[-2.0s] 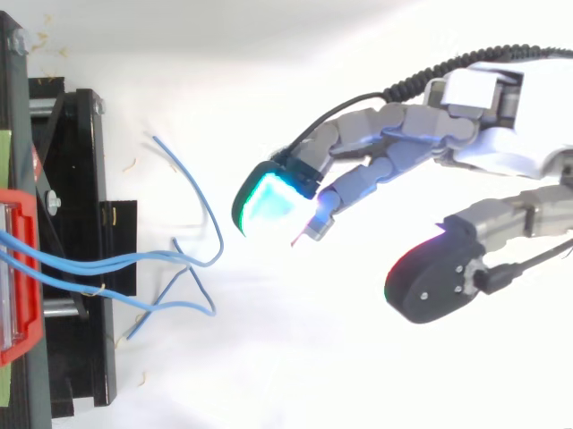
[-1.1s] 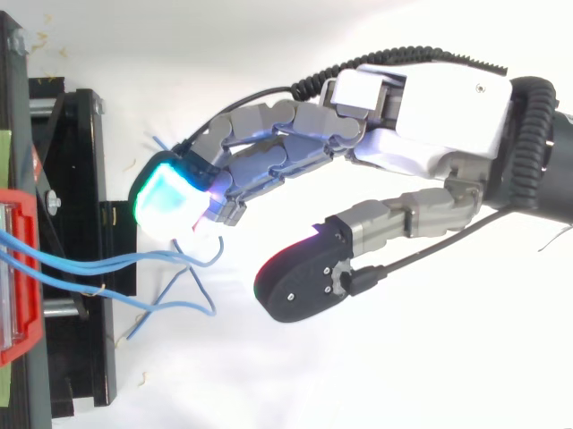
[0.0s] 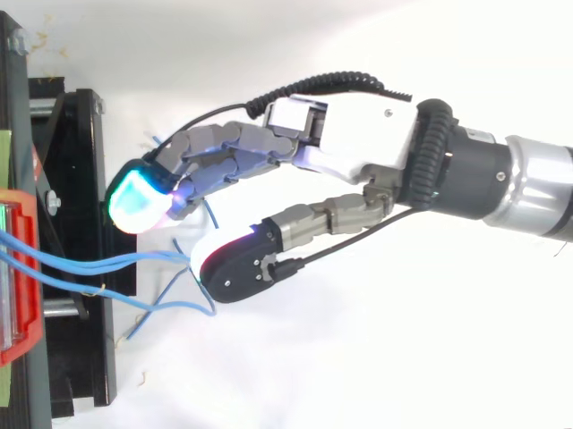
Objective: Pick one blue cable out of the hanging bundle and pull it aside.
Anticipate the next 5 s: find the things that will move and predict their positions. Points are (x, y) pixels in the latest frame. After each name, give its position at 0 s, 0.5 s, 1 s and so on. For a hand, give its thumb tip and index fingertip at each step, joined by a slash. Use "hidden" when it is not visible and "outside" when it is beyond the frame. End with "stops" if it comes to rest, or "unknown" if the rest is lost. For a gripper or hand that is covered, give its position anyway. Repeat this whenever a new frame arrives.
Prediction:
long blue cable: (148, 254) (148, 254) (147, 256) (143, 275) (129, 306) (120, 321) (117, 324) (124, 319) (131, 302) (136, 287) (143, 278)
blue cable: (121, 265) (121, 265) (121, 267) (119, 283) (113, 315) (110, 329) (108, 330) (113, 325) (120, 309) (123, 295) (129, 288)
blue cable with tan band: (125, 299) (125, 299) (125, 300) (124, 305) (118, 323) (112, 337) (110, 335) (116, 331) (124, 314) (127, 301) (131, 294)
robot hand: (194, 279)/(125, 229) (151, 302)/(87, 256) (139, 312)/(81, 266) (135, 336)/(89, 291) (125, 372)/(91, 327) (120, 393)/(96, 348) (113, 373)/(104, 356) (132, 375)/(115, 354) (133, 344)/(129, 339) (135, 337)/(132, 325) (155, 347)/(135, 316)

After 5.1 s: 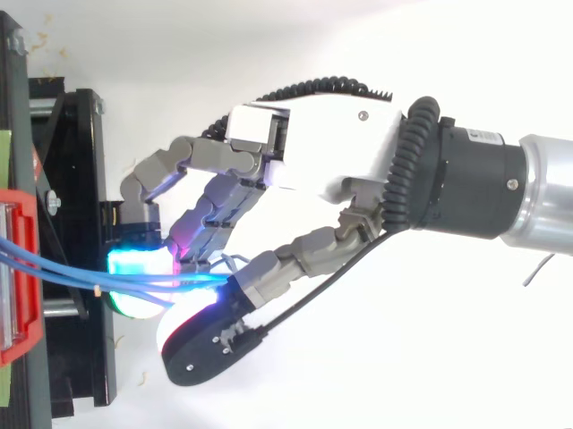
long blue cable: (145, 276) (146, 266) (147, 265) (148, 265) (148, 267) (148, 269) (148, 270) (149, 268) (149, 267) (151, 265) (153, 260)
blue cable: (130, 287) (130, 274) (130, 274) (130, 274) (130, 273) (130, 277) (130, 279) (131, 278) (131, 276) (133, 278) (135, 272)
blue cable with tan band: (132, 293) (133, 281) (133, 280) (133, 280) (133, 280) (133, 284) (133, 285) (133, 284) (133, 283) (133, 290) (135, 288)
robot hand: (159, 349)/(136, 315) (141, 317)/(139, 302) (148, 326)/(140, 301) (144, 321)/(140, 299) (126, 286)/(139, 297) (129, 294)/(137, 299) (132, 300)/(136, 299) (136, 306)/(138, 299) (140, 312)/(140, 299) (152, 327)/(142, 299) (160, 326)/(143, 295)

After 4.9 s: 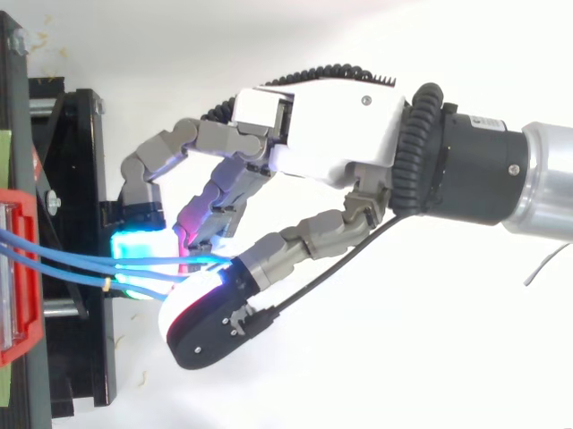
robot hand: (162, 332)/(142, 296) (151, 302)/(147, 290) (153, 301)/(150, 289) (155, 300)/(153, 288) (149, 284)/(151, 288) (145, 282)/(151, 287) (159, 299)/(154, 285) (168, 313)/(155, 285) (160, 303)/(154, 285) (151, 288)/(154, 285) (160, 295)/(159, 285)

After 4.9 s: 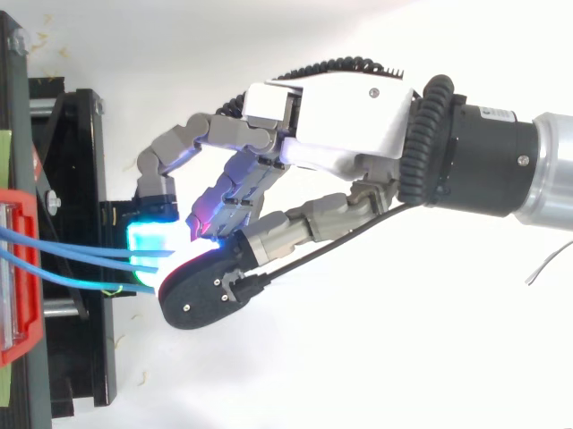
long blue cable: (159, 254) (162, 249) (162, 247) (160, 252) (160, 251) (166, 243) (166, 241) (168, 239) (169, 246) stops
blue cable: (139, 268) (138, 282) (136, 289) (135, 289) (135, 286) (134, 275) (133, 264) (131, 253) (129, 248) (128, 243) (128, 241)
blue cable with tan band: (137, 288) (137, 290) (136, 296) (134, 301) (135, 301) (136, 297) stops
robot hand: (156, 291)/(158, 285) (178, 308)/(167, 283) (182, 314)/(168, 282) (159, 282)/(160, 280) (144, 251)/(161, 275) (148, 248)/(170, 265) (149, 249)/(172, 264) (165, 243)/(186, 260) (178, 261)/(196, 265) (183, 273)/(199, 268) (183, 272)/(199, 268)

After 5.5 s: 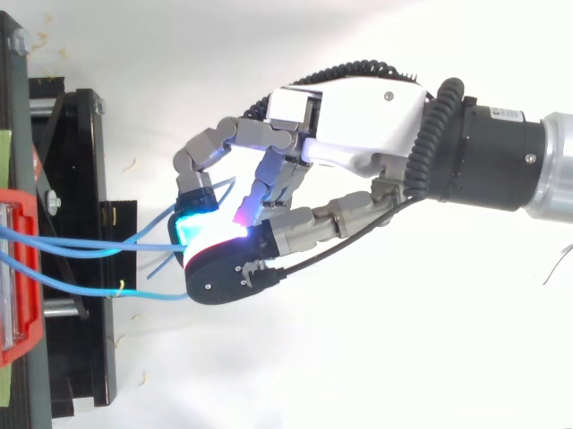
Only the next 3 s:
long blue cable: (170, 248) (179, 235) (196, 267) (205, 286) stops
blue cable: (128, 241) (134, 226) (129, 254) (127, 270) stops
blue cable with tan band: (138, 294) (141, 312) (103, 334) (82, 350) (86, 357) stops
robot hand: (184, 270)/(200, 267) (255, 250)/(267, 248) (275, 249)/(281, 246) (286, 248)/(289, 245) stops

